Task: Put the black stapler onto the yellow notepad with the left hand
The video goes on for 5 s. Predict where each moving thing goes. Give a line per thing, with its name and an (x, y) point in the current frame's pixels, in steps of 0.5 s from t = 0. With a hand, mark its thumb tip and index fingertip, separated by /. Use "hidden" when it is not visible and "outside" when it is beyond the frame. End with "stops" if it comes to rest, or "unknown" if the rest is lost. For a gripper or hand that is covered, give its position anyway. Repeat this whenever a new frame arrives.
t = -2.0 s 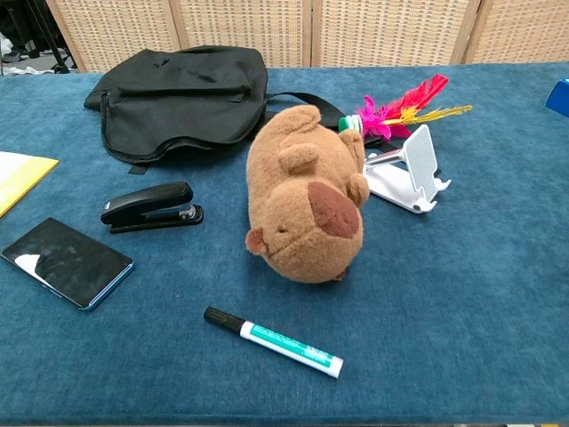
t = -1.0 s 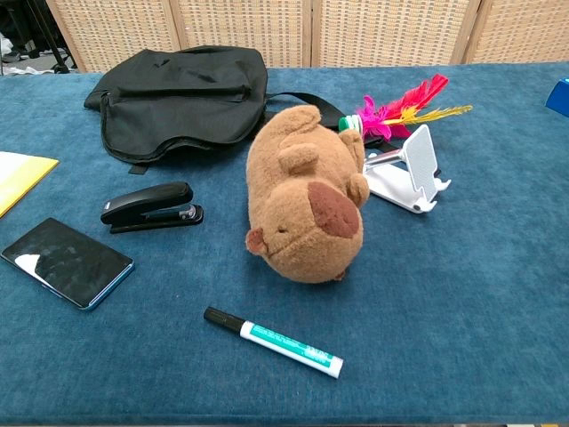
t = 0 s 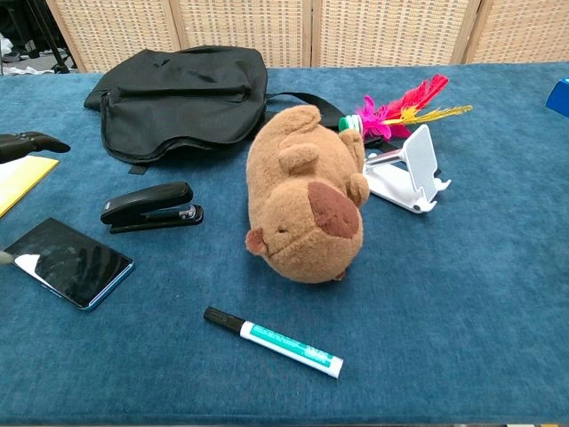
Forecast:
black stapler: (152, 208) (152, 208) (152, 208) (152, 208) (152, 208) (150, 210) (157, 199) (137, 181) (78, 163) (18, 154) hidden
left robot hand: (12, 259)/(69, 149) (65, 238)/(107, 160) (102, 237)/(137, 170) (121, 242)/(155, 179) (139, 230)/(166, 176) (146, 221)/(160, 185) (155, 208)/(164, 179) (135, 189)/(145, 160) (74, 169)/(88, 143) outside outside

